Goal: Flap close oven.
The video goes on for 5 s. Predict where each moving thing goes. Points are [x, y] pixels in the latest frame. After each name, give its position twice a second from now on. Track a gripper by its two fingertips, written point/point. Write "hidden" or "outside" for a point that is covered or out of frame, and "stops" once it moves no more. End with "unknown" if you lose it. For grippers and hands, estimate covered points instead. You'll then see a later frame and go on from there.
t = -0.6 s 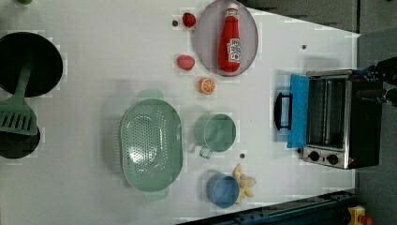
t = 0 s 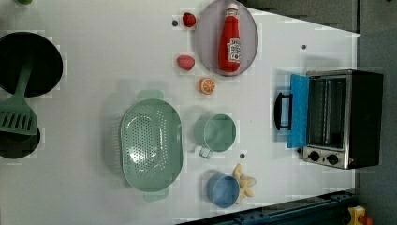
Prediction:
blue oven door with black handle: [297, 111] [297, 111] [297, 111] [297, 111] [297, 111] [297, 111] [297, 111] [297, 111] [307, 112] [322, 113] [328, 113]
robot gripper: outside outside outside [288, 81]/[292, 97] [281, 81]/[285, 96] [282, 81]/[285, 95] [286, 82]/[288, 95] [291, 82]/[293, 95] [305, 79]/[308, 92] [324, 77]/[327, 88] [339, 77]/[343, 87]

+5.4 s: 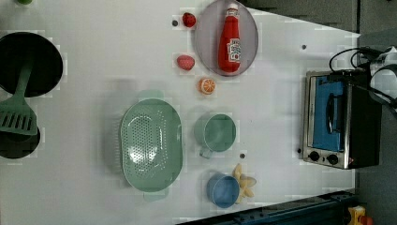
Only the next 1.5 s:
robot gripper: [340, 76]/[344, 87] [348, 81]/[362, 91] [377, 80]/[390, 97] outside

